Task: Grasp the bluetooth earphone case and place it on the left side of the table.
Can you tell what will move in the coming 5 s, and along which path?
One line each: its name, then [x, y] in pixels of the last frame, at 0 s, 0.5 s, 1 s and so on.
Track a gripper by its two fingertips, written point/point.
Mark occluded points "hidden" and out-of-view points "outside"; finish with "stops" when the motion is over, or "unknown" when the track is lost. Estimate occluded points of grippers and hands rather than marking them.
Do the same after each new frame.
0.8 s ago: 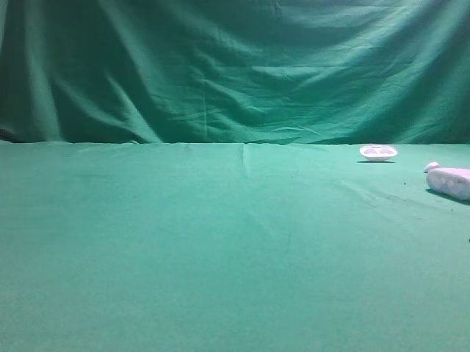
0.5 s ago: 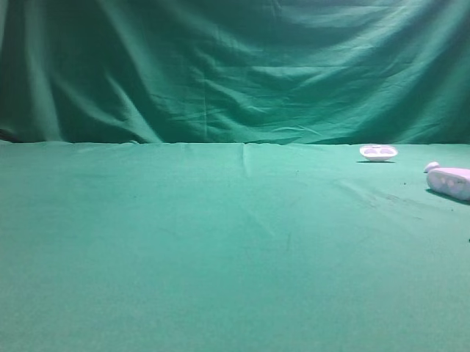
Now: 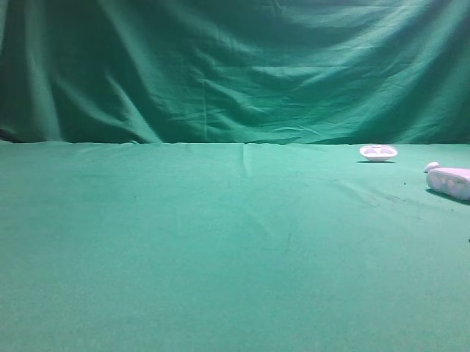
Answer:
white earphone case: [453, 183] [453, 183] [453, 183] [453, 183] [453, 183] [453, 183] [450, 182] [325, 84] [242, 99] [168, 133] [95, 167]
black robot gripper: outside outside outside outside [458, 130]/[469, 128] [433, 161]/[469, 158] [431, 190]/[469, 184] [304, 88]/[346, 84] [236, 53]/[272, 52] [180, 30]/[207, 32] [124, 7]/[143, 13]

